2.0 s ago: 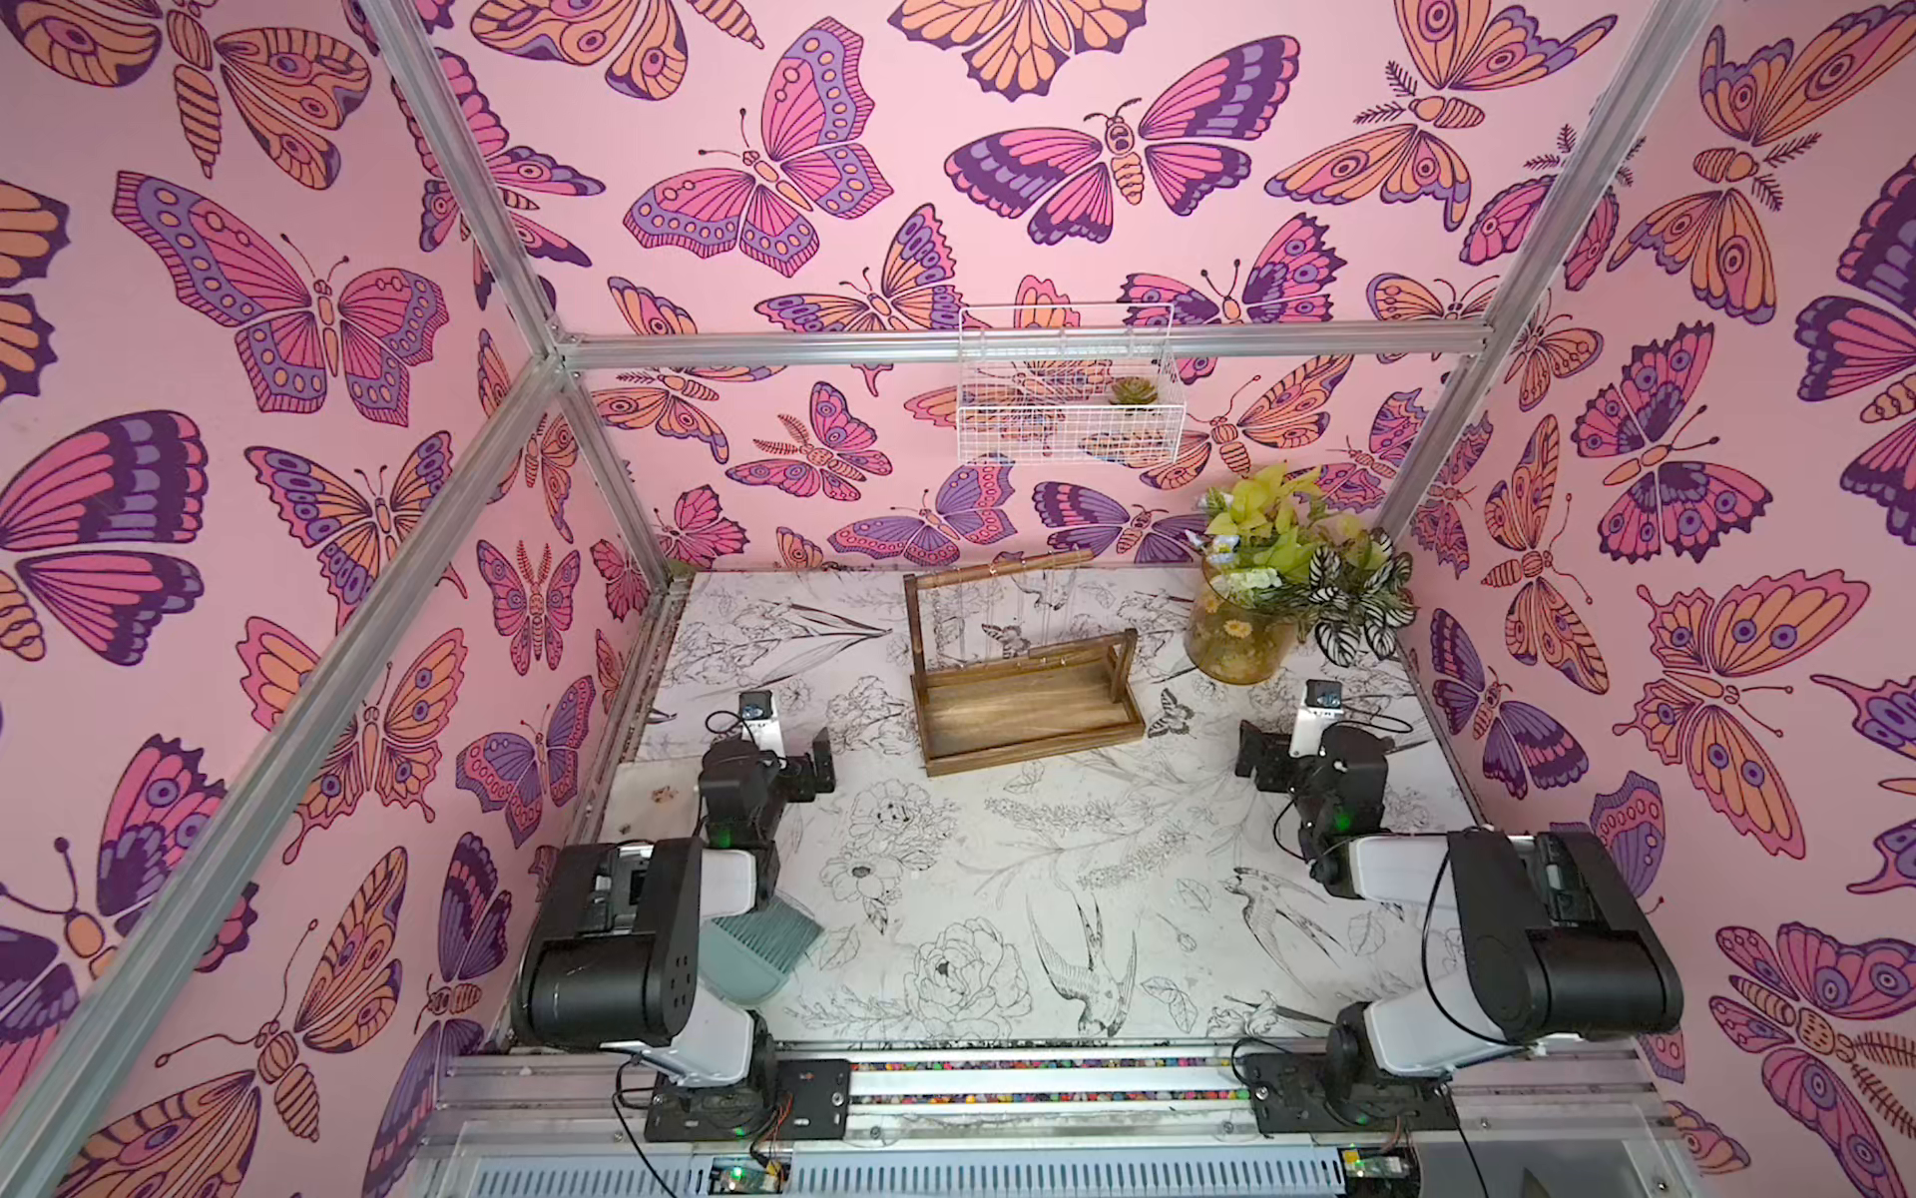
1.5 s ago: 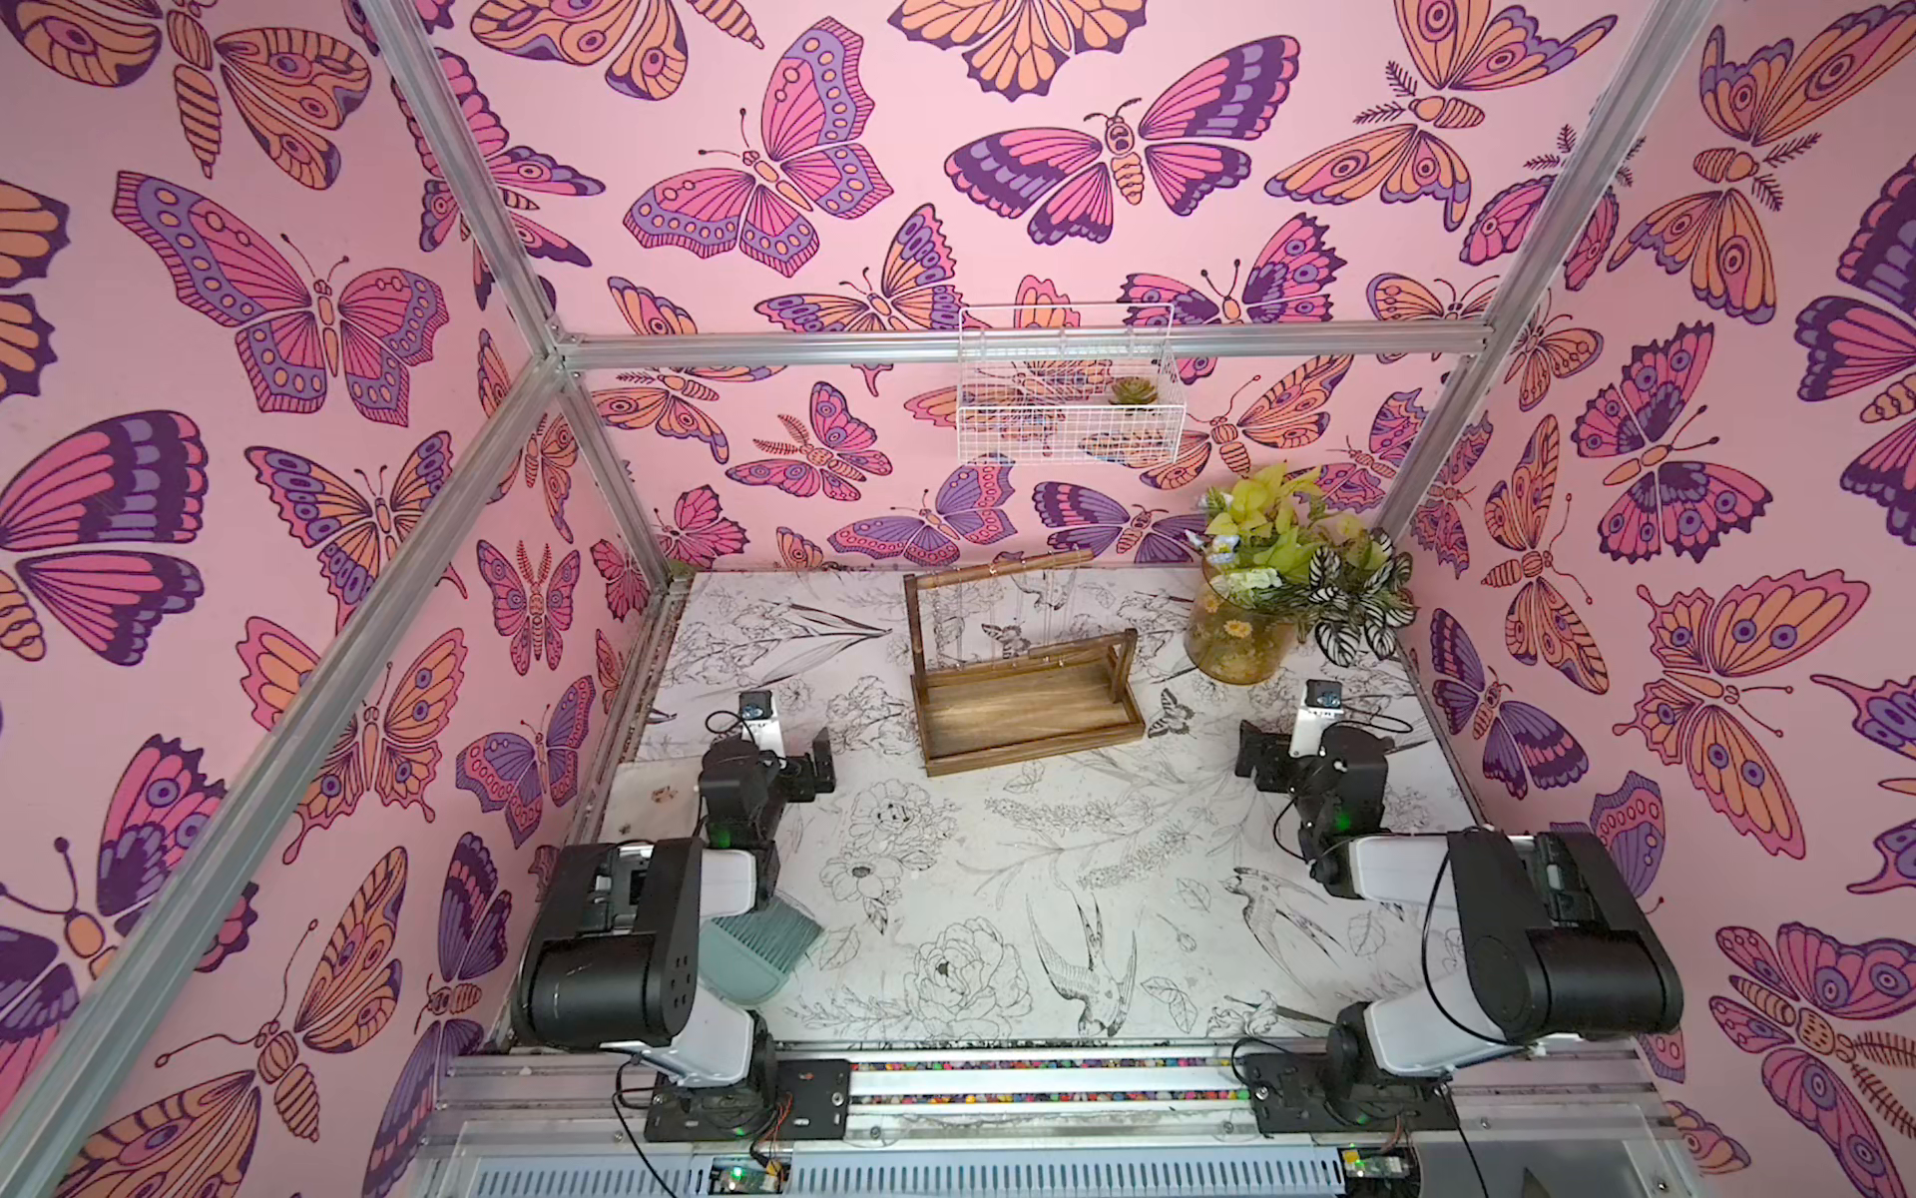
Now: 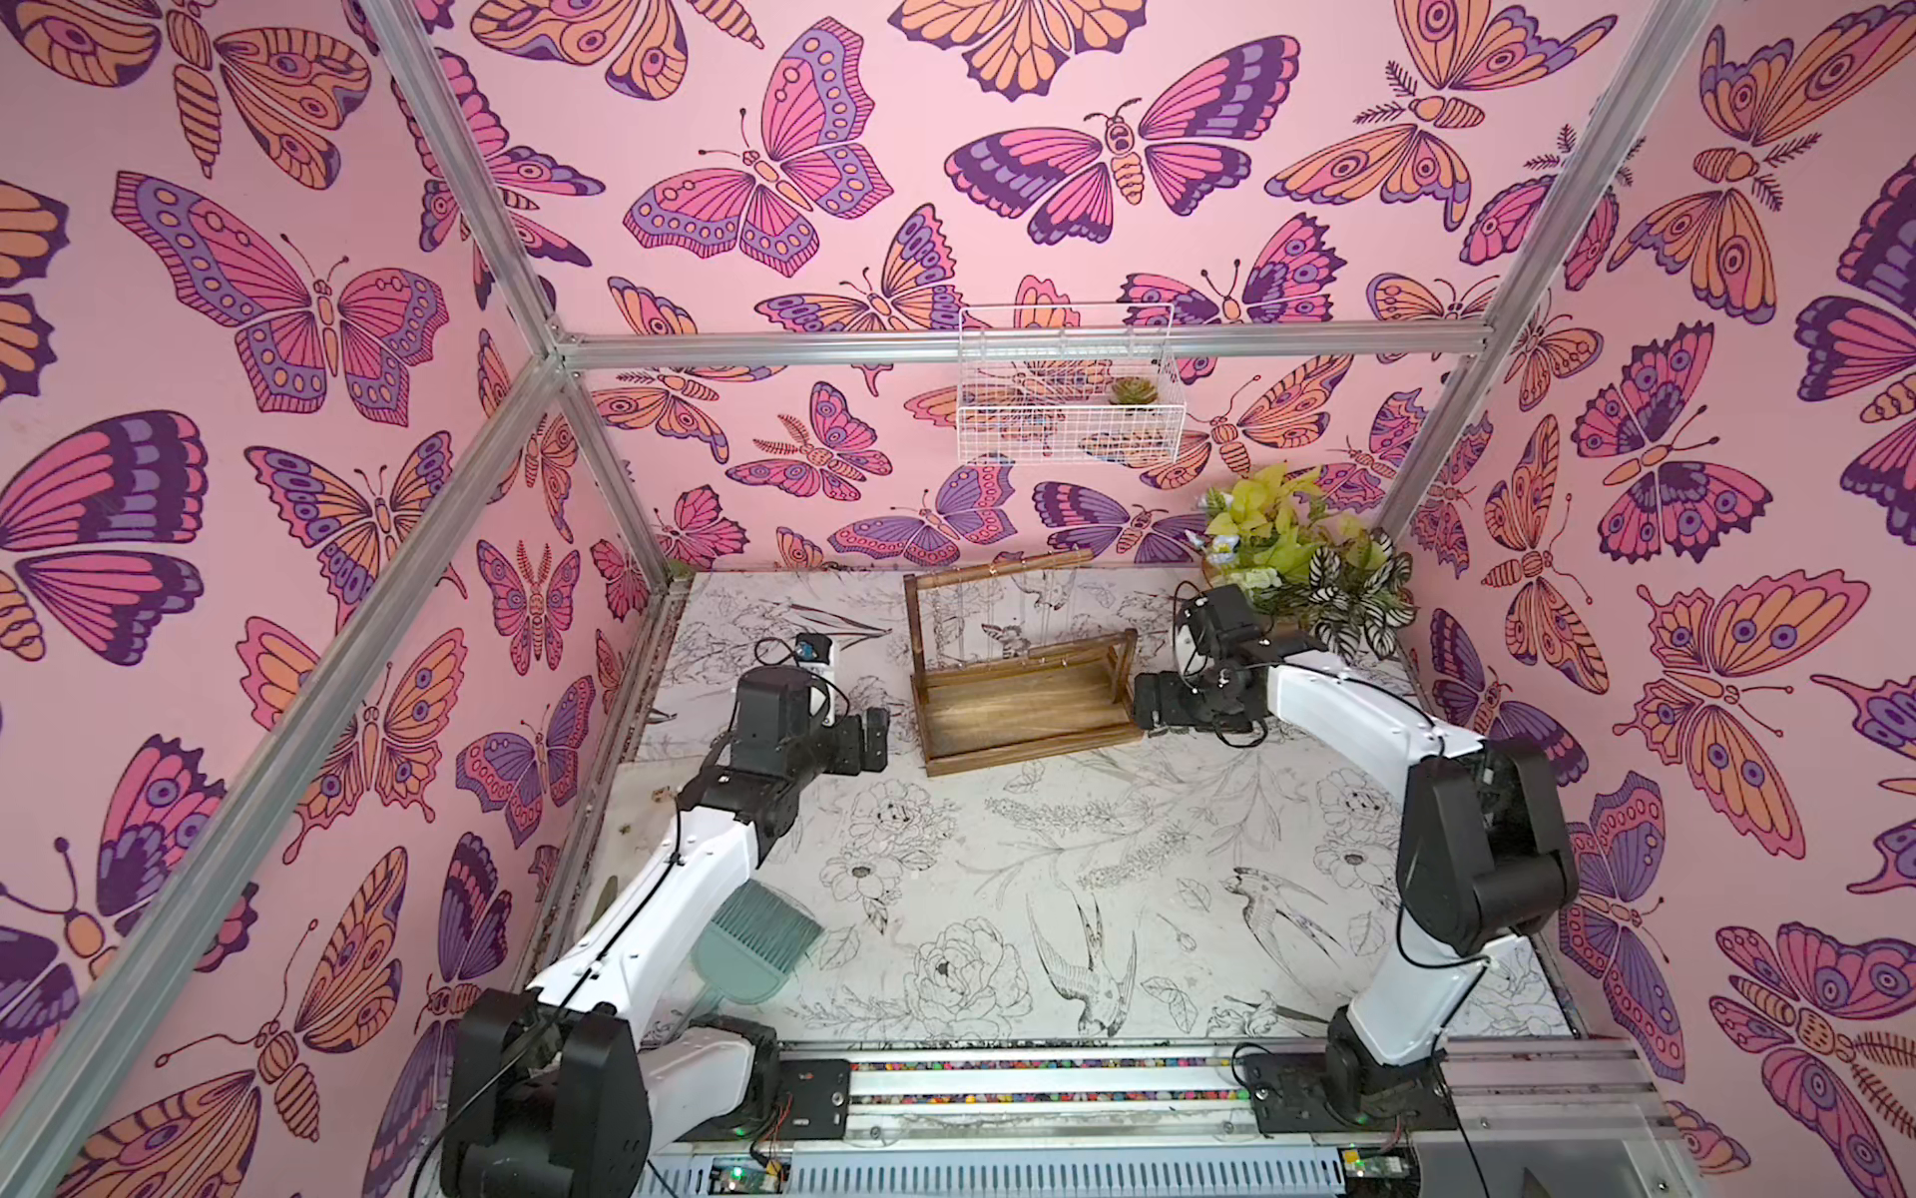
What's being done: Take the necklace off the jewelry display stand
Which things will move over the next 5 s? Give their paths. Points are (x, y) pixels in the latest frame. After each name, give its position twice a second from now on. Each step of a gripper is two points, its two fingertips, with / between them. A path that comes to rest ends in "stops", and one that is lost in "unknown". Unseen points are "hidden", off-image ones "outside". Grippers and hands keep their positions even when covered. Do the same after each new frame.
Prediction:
robot's left gripper: (812, 712)/(887, 717) (813, 715)/(889, 721) (811, 712)/(887, 719) (811, 712)/(887, 719) (812, 714)/(888, 721) (822, 708)/(897, 717) (862, 685)/(932, 698) stops
robot's right gripper: (1132, 715)/(1198, 719) (1118, 716)/(1184, 723) (1119, 720)/(1185, 727) (1121, 733)/(1188, 741) (1128, 739)/(1196, 747) (1137, 715)/(1208, 723) (1107, 627)/(1165, 624) (1086, 599)/(1123, 595) (1084, 595)/(1115, 592) stops

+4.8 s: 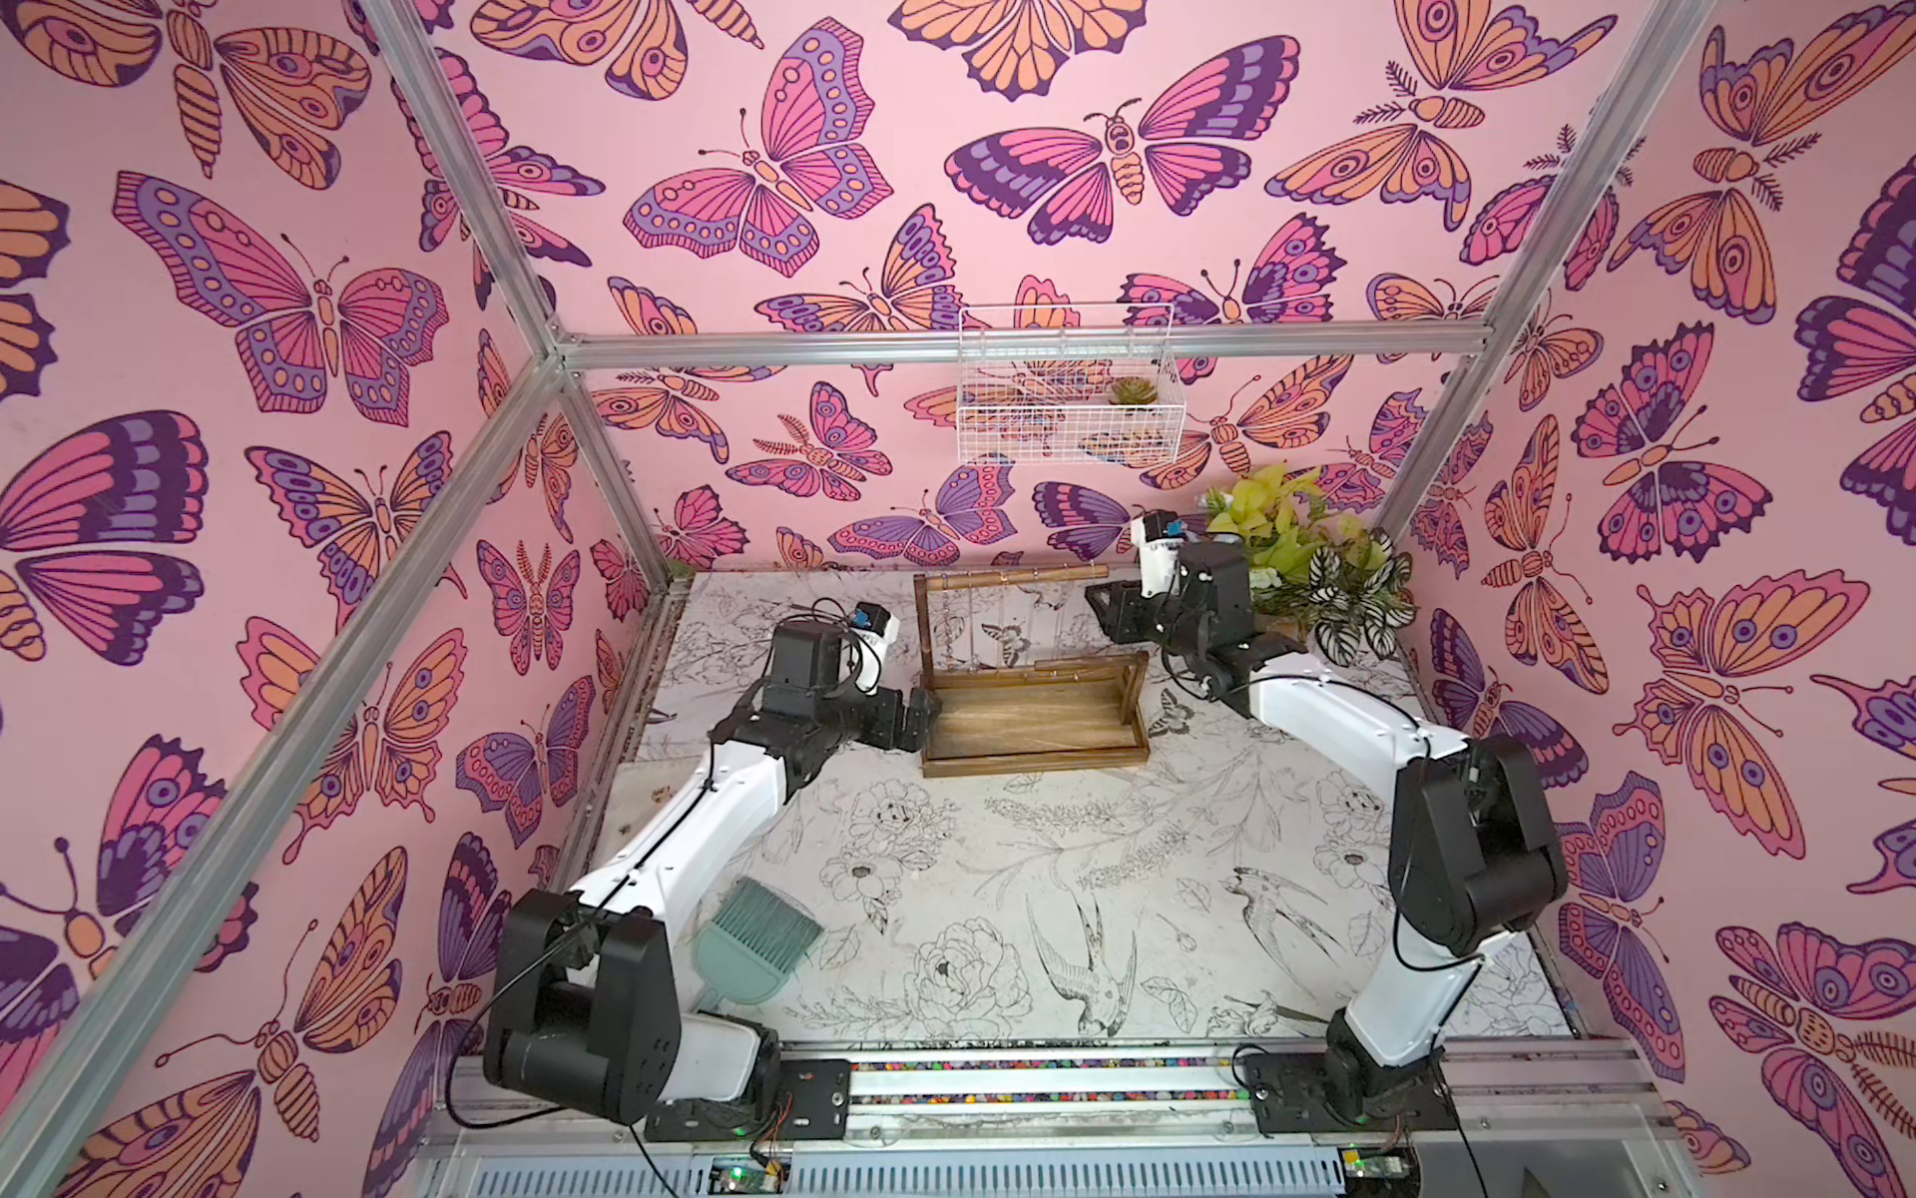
thin chain necklace: (1090, 623) (1090, 623) (1091, 624) (1098, 627) (1109, 628) (1123, 626) (1129, 614) (1127, 602) (1117, 593) (1074, 612) (1038, 632)
robot's left gripper: (874, 689)/(940, 706) (873, 688)/(939, 706) (872, 689)/(938, 706) (872, 688)/(939, 706) (872, 689)/(939, 707) (873, 687)/(939, 704) (896, 693)/(959, 715) (928, 698)/(986, 727) (943, 699)/(998, 733) (964, 699)/(1006, 748) (985, 704)/(1016, 757)
robot's right gripper: (1086, 591)/(1110, 589) (1088, 588)/(1106, 586) (1094, 587)/(1098, 587) (1100, 585)/(1101, 585) (1116, 576)/(1117, 576) (1128, 568)/(1130, 567) (1137, 543)/(1139, 542) (1148, 518)/(1149, 518) (1125, 517)/(1127, 516) (1080, 528)/(1081, 527) (1037, 562)/(1038, 562)

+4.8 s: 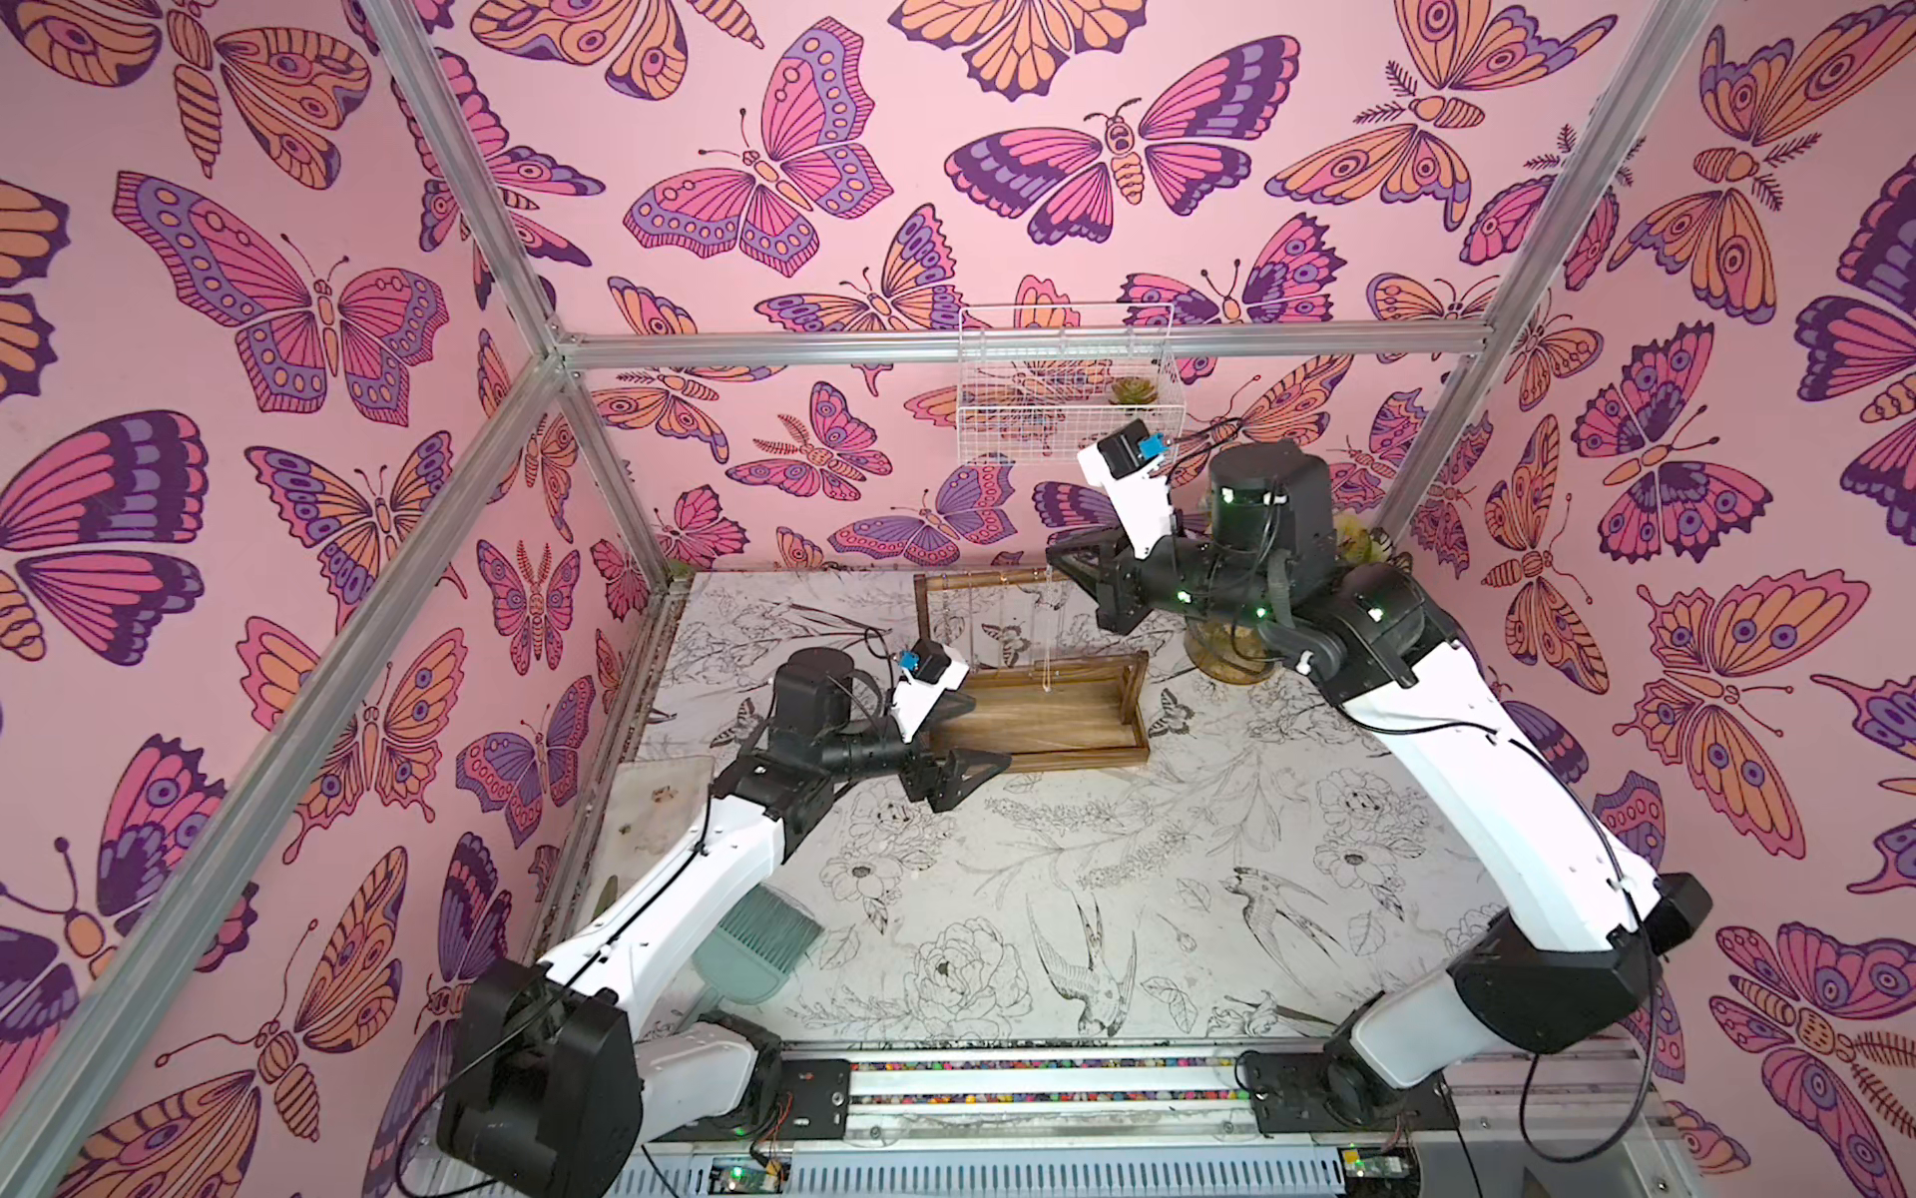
thin chain necklace: (1048, 623) (1023, 645) (1015, 638) (1012, 633) (1012, 632) (1012, 632) (1009, 637) (992, 669) (966, 731) (949, 785) (936, 813)
robot's left gripper: (975, 706)/(1009, 762) (995, 689)/(1022, 741) (1013, 686)/(1034, 729) (1017, 684)/(1032, 711) (1023, 690)/(1031, 705) (1025, 696)/(1028, 702) (1022, 698)/(1023, 700) (994, 746)/(996, 748) (966, 824)/(967, 825) (949, 881)/(951, 882) (924, 917)/(927, 918)
robot's right gripper: (1047, 554)/(1049, 553) (1019, 577)/(1021, 576) (1019, 561)/(1020, 560) (1011, 562)/(1013, 561) (1013, 558)/(1014, 557) (1014, 556)/(1015, 555) (1014, 557)/(1015, 556) (991, 597)/(992, 596) (967, 645)/(968, 644) (952, 693)/(953, 692) (933, 732)/(934, 731)

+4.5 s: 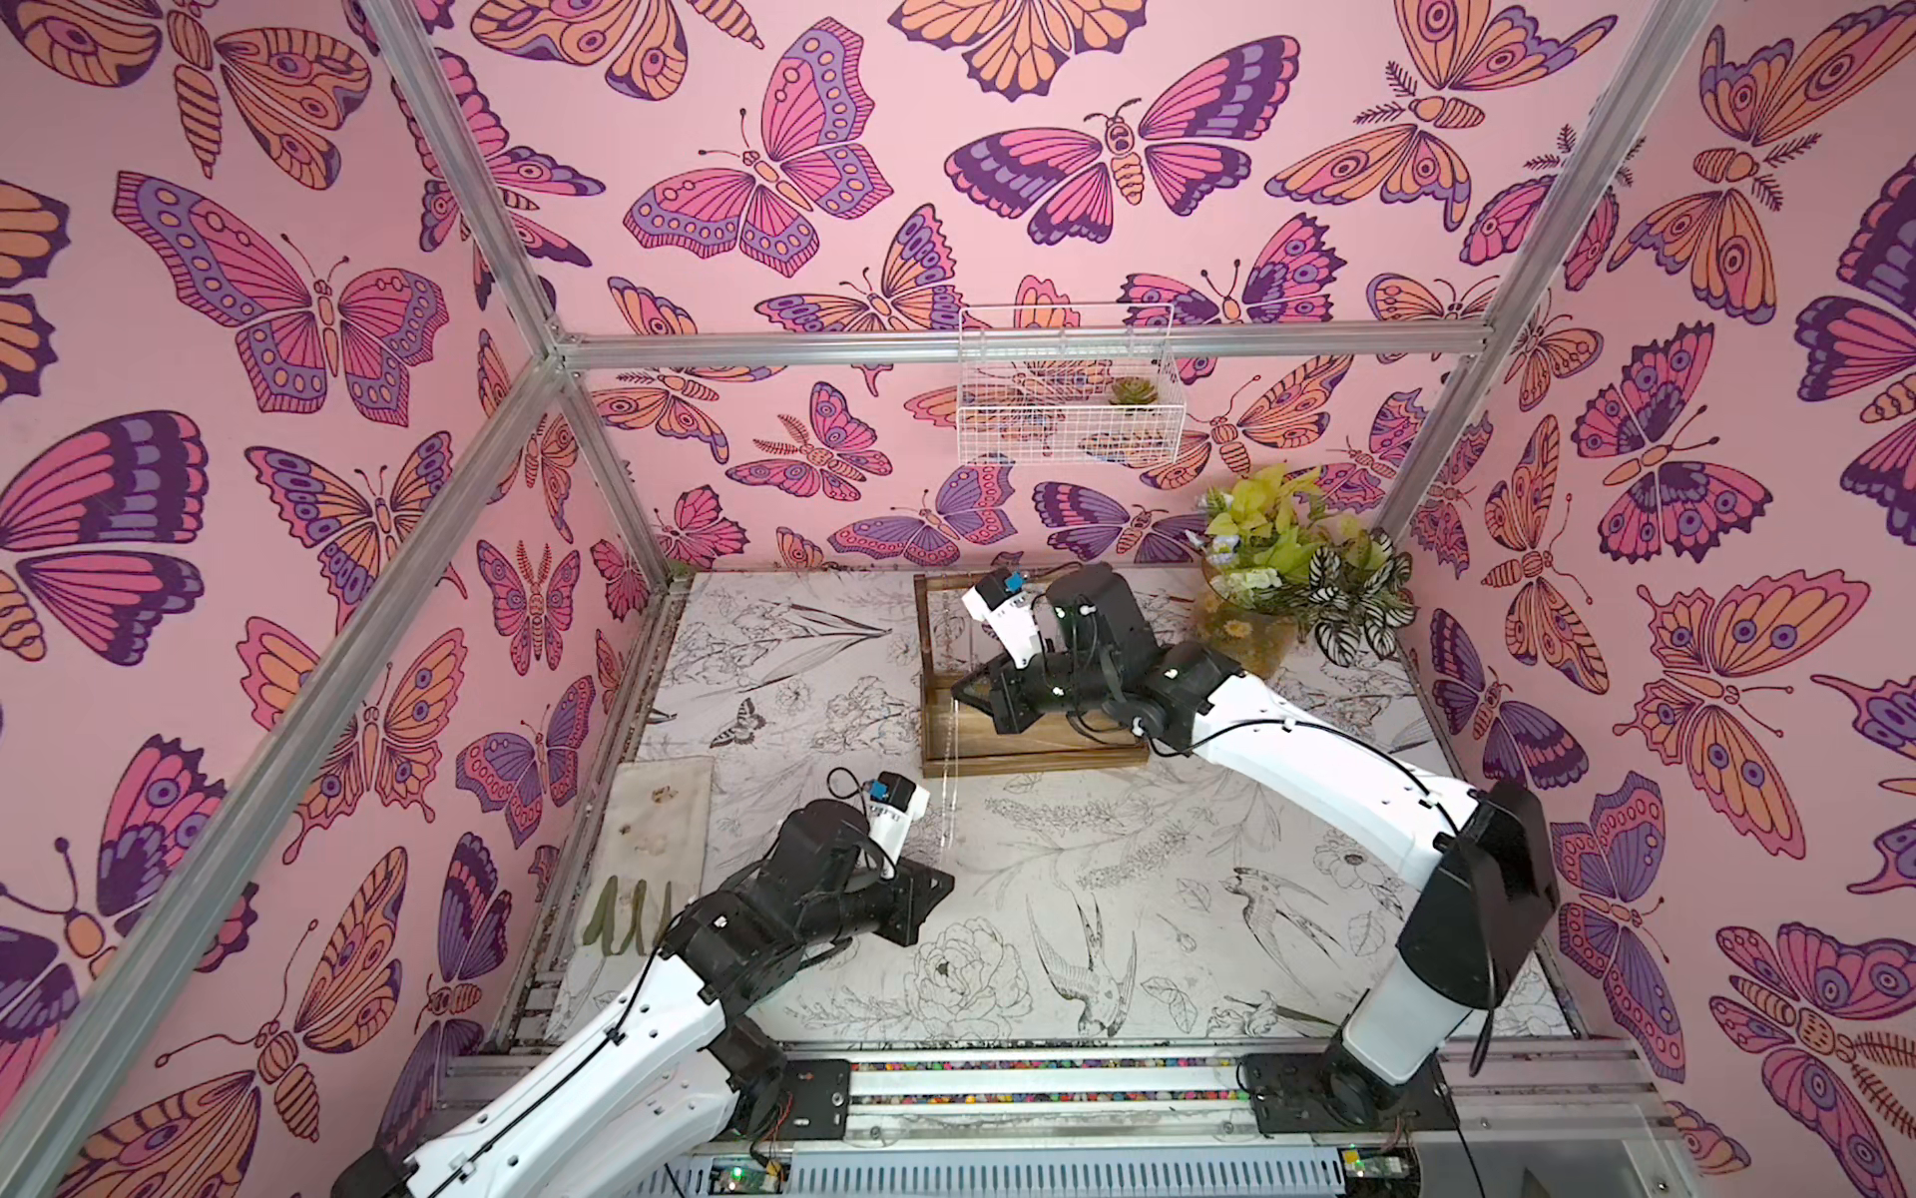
thin chain necklace: (949, 785) (936, 813) (924, 842) (917, 864) (920, 874) stops
robot's left gripper: (949, 881)/(951, 882) (924, 917)/(927, 918) (911, 942)/(913, 942) (904, 958)/(907, 958) (905, 967)/(907, 967) (914, 963)/(916, 962) (915, 966)/(918, 966) (916, 966)/(918, 965) (914, 967)/(918, 966) (900, 971)/(927, 969) (881, 954)/(936, 953)
robot's right gripper: (952, 693)/(953, 692) (933, 732)/(934, 731) (922, 764)/(923, 764) (919, 788)/(920, 787) (921, 800)/(921, 799) (923, 811)/(924, 811) (921, 808)/(922, 808) (915, 812)/(924, 807) (915, 802)/(932, 794) stops

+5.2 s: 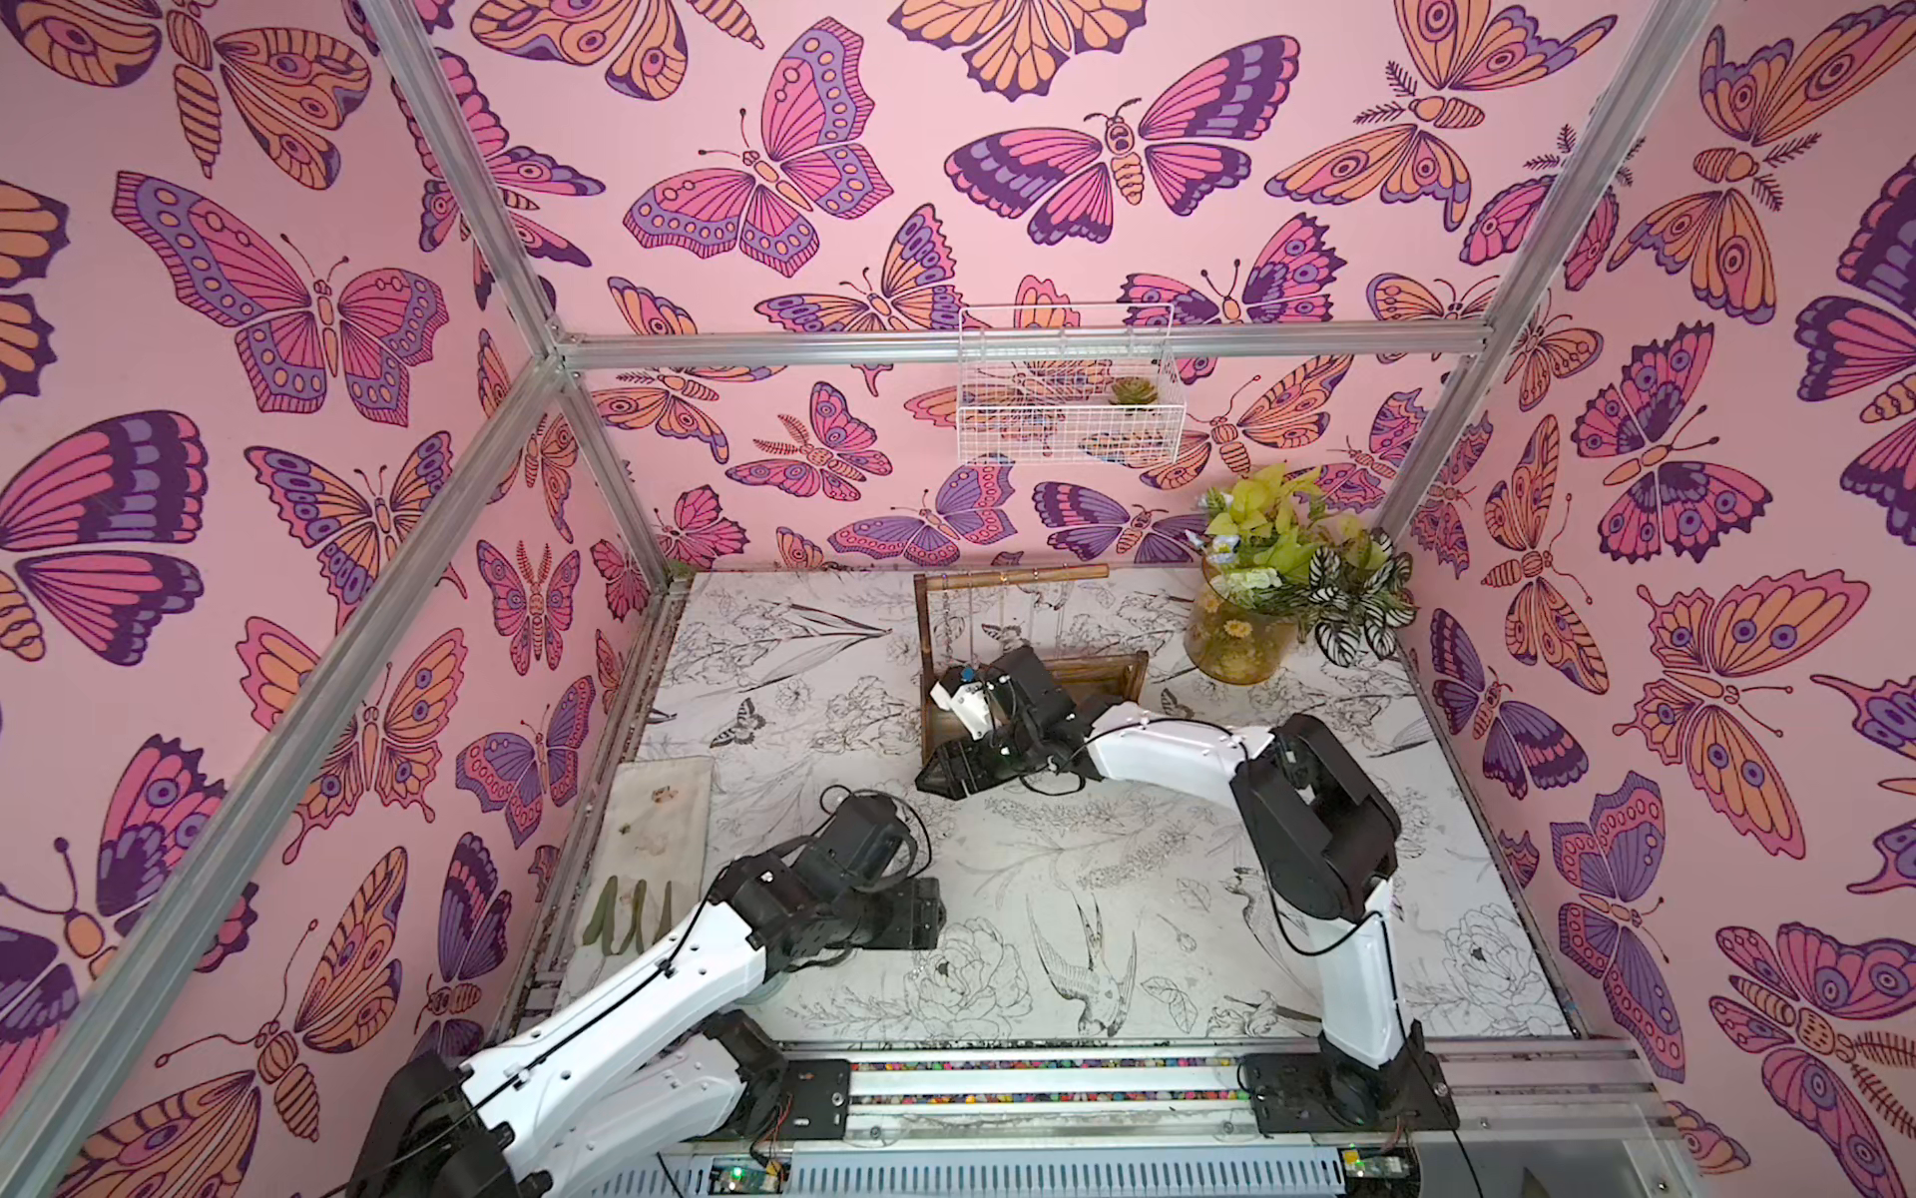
robot's left gripper: (877, 916)/(943, 916) (867, 788)/(939, 787) (887, 724)/(953, 724) (896, 708)/(962, 710) (896, 706)/(962, 710) (897, 707)/(963, 710) stops
robot's right gripper: (918, 784)/(950, 773) (982, 709)/(1015, 703) (1051, 640)/(1084, 639) (1065, 611)/(1099, 608) (1063, 600)/(1090, 598) (1053, 600)/(1077, 598) (1056, 594)/(1073, 593) (1058, 587)/(1065, 587) (1061, 588)/(1062, 588) (1071, 583)/(1073, 583) (1098, 568)/(1099, 568)

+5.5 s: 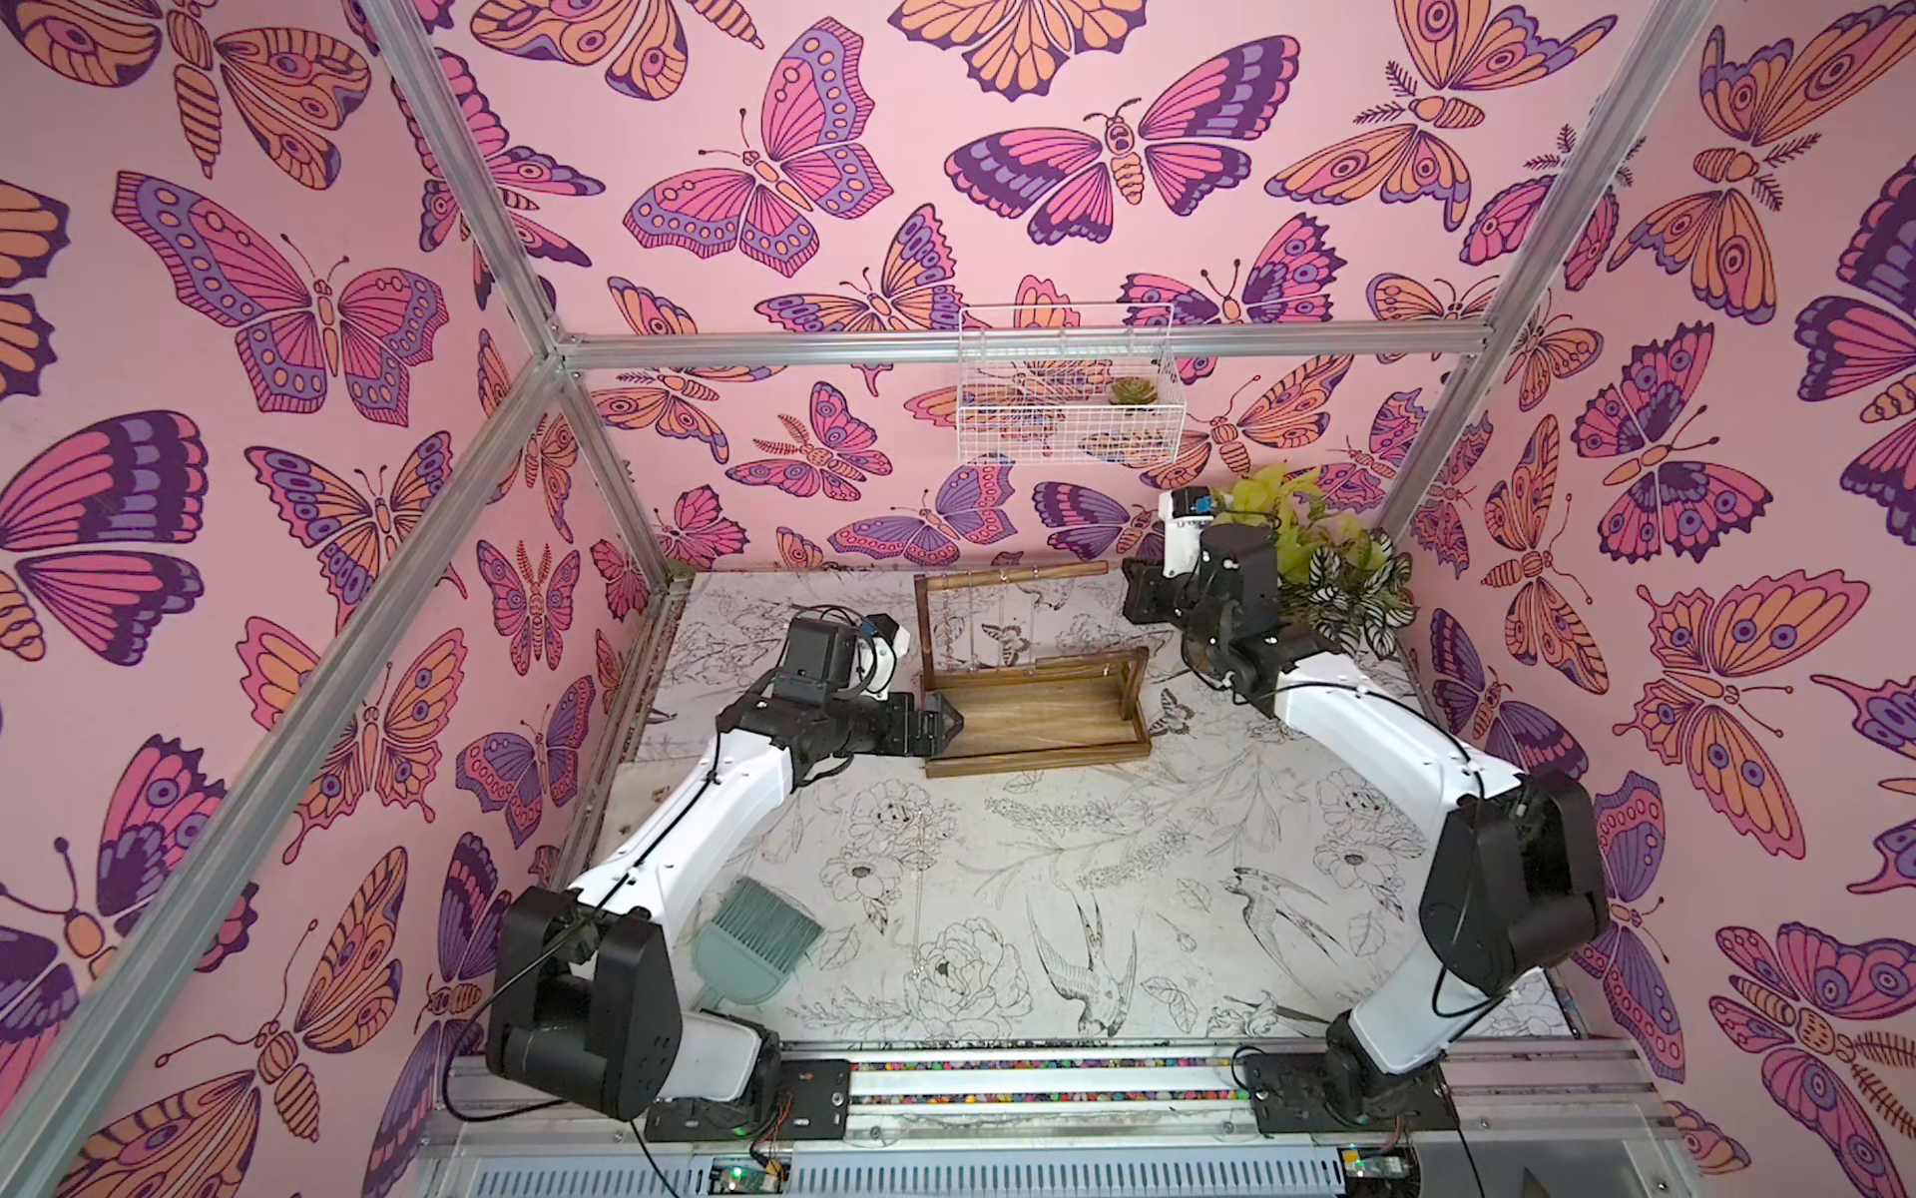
thin chain necklace: (1117, 623) (1129, 611) (1135, 587) (1096, 599) (1056, 610) (1033, 634) (1026, 636) (1025, 627) stops
robot's left gripper: (898, 722)/(962, 723) (901, 719)/(964, 721) (917, 715)/(978, 720) (953, 709)/(1006, 723) (978, 691)/(1024, 715) (991, 681)/(1034, 717) (1016, 687)/(1051, 724) (1024, 691)/(1043, 712) (1020, 679)/(1045, 706) (1026, 679)/(1036, 690) (1032, 680)/(1034, 682)
robot's right gripper: (1124, 563)/(1126, 563) (1138, 543)/(1139, 542) (1144, 509)/(1146, 509) (1130, 505)/(1132, 504) (1065, 539)/(1066, 539) (1031, 567)/(1033, 566) (1021, 568)/(1023, 567) (1023, 554)/(1024, 553) stops

